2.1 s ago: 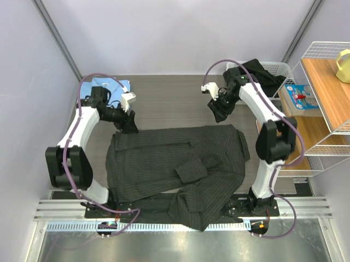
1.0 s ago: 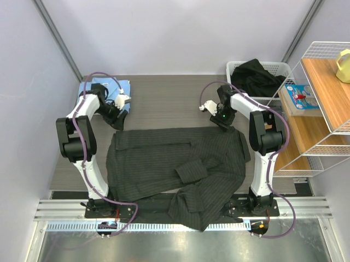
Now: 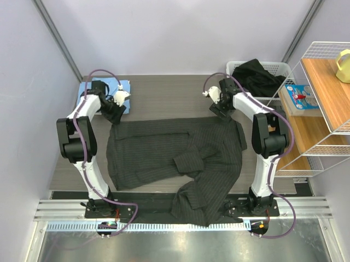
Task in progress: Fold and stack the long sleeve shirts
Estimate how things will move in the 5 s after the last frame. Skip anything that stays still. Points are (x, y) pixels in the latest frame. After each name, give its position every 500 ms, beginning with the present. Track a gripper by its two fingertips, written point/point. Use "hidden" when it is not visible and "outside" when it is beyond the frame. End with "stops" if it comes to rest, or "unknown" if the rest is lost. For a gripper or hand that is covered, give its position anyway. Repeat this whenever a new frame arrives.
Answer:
robot's left gripper: (115, 117)/(120, 122) (115, 102)/(131, 114) (118, 109)/(133, 120) (117, 107)/(132, 117) (141, 122)/(152, 134) (161, 150)/(161, 163) (167, 151)/(166, 161) (170, 152)/(169, 155) (169, 148)/(169, 148) (171, 140)/(171, 140) (168, 139)/(168, 139)
robot's right gripper: (224, 119)/(232, 109) (205, 147)/(210, 136) (198, 172)/(202, 163) (180, 153)/(180, 153) (192, 137)/(195, 139) (194, 138)/(198, 138) (197, 141)/(201, 142) (198, 144)/(202, 144) (196, 144)/(202, 144) (199, 144)/(204, 129) (184, 153)/(185, 139)

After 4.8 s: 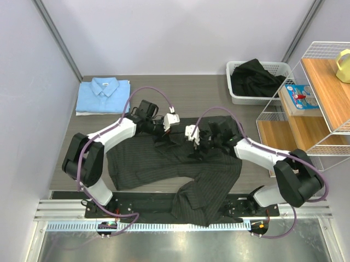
dark pinstriped shirt: (181, 157) (181, 157) (181, 157) (181, 157) (181, 157) (181, 157) (181, 157) (181, 157) (181, 157) (181, 157) (181, 150)
robot's left gripper: (170, 141)/(170, 141) (168, 139)/(168, 139) (159, 130)/(162, 138) (156, 121)/(162, 141) (171, 137)/(171, 138) (172, 169)/(172, 169) (174, 142)/(174, 142) (147, 134)/(147, 134) (132, 141)/(138, 139) (125, 135)/(132, 139) (126, 143)/(132, 145)
robot's right gripper: (188, 155)/(190, 140) (177, 150)/(179, 138) (172, 136)/(172, 136) (175, 129)/(175, 129) (180, 132)/(180, 132) (193, 148)/(201, 126) (211, 116)/(225, 105) (208, 126)/(216, 121) (209, 132)/(216, 128) (215, 142)/(222, 137) (217, 141)/(223, 137)

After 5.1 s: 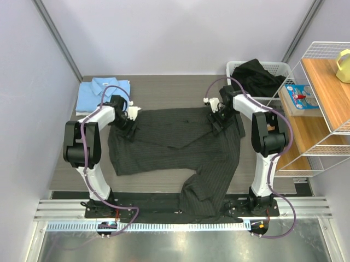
dark pinstriped shirt: (181, 148) (181, 147) (181, 147) (181, 147) (181, 147) (180, 146) (181, 142) (180, 138) stops
robot's left gripper: (127, 139)/(133, 141) (128, 144)/(133, 151) (125, 158)/(130, 167) (121, 167)/(123, 178) (122, 175)/(122, 176) (119, 173)/(119, 173) (119, 158)/(119, 158) (120, 140)/(120, 140) (122, 143)/(122, 144) (122, 134)/(125, 141) (124, 147)/(128, 152)
robot's right gripper: (215, 135)/(222, 130) (229, 164)/(232, 151) (230, 187)/(228, 176) (228, 178)/(228, 178) (227, 172)/(227, 172) (233, 169)/(233, 169) (235, 152)/(235, 152) (228, 133)/(228, 133) (225, 132)/(225, 132) (227, 139)/(231, 132) (232, 148)/(235, 143)

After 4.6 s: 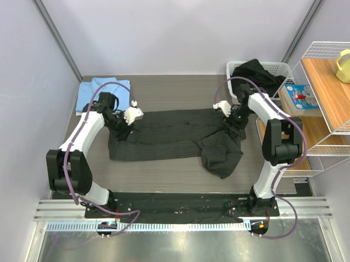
robot's left gripper: (123, 133)/(127, 140) (122, 151)/(125, 156) (122, 139)/(127, 146) (127, 134)/(134, 144) (127, 134)/(134, 144) (135, 133)/(142, 144) (174, 137)/(179, 148) (203, 139)/(208, 147) (209, 148)/(210, 149) (187, 91)/(188, 91) (171, 69)/(171, 69)
robot's right gripper: (231, 138)/(235, 132) (232, 151)/(236, 146) (239, 133)/(244, 123) (222, 162)/(227, 157) (217, 159)/(223, 156) (216, 147)/(216, 147) (221, 152)/(221, 152) (220, 151)/(220, 151) (218, 152)/(218, 147) (224, 149)/(230, 133) (228, 146)/(231, 140)

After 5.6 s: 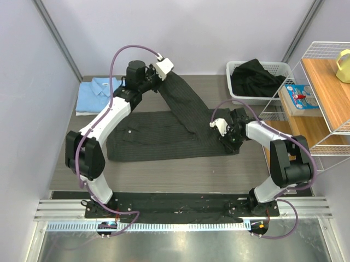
dark pinstriped shirt: (176, 130) (175, 131) (174, 135) (174, 135) (174, 135) (174, 135) (174, 135) (174, 135) (174, 135) (174, 135) (167, 133)
robot's left gripper: (164, 77)/(164, 77) (159, 83)/(159, 83) (153, 128)/(153, 128) (136, 138)/(134, 141) (142, 131)/(141, 140) (137, 138)/(140, 142) (135, 143)/(137, 145) (132, 128)/(132, 128) (125, 127)/(128, 129) (132, 120)/(137, 125) (127, 148)/(129, 151)
robot's right gripper: (228, 152)/(229, 150) (225, 148)/(228, 146) (221, 143)/(224, 141) (221, 146)/(224, 144) (216, 133)/(220, 131) (211, 128)/(215, 125) (214, 137)/(219, 134) (217, 136)/(221, 133) (217, 137)/(221, 134) (204, 130)/(208, 127) (207, 132)/(210, 129)

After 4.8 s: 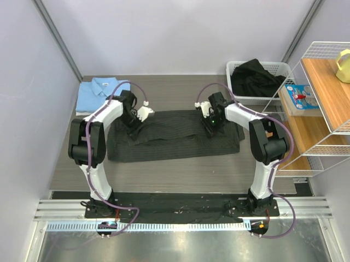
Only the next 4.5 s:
dark pinstriped shirt: (174, 135) (160, 132) (166, 129) (168, 128) (173, 135) (178, 140) (179, 140) (179, 135) (179, 129) (178, 128)
robot's left gripper: (133, 136)/(136, 140) (125, 160)/(127, 163) (155, 169)/(156, 172) (157, 141)/(159, 146) (157, 155)/(157, 158) (179, 165)/(180, 169) (157, 138)/(159, 141) (156, 135)/(159, 137) (155, 119)/(158, 121) (139, 82)/(151, 104)
robot's right gripper: (208, 137)/(211, 134) (196, 119)/(199, 116) (203, 99)/(207, 94) (197, 101)/(202, 97) (198, 124)/(202, 121) (197, 108)/(200, 105) (197, 110)/(202, 106) (197, 128)/(200, 125) (194, 113)/(200, 109) (199, 84)/(212, 65)

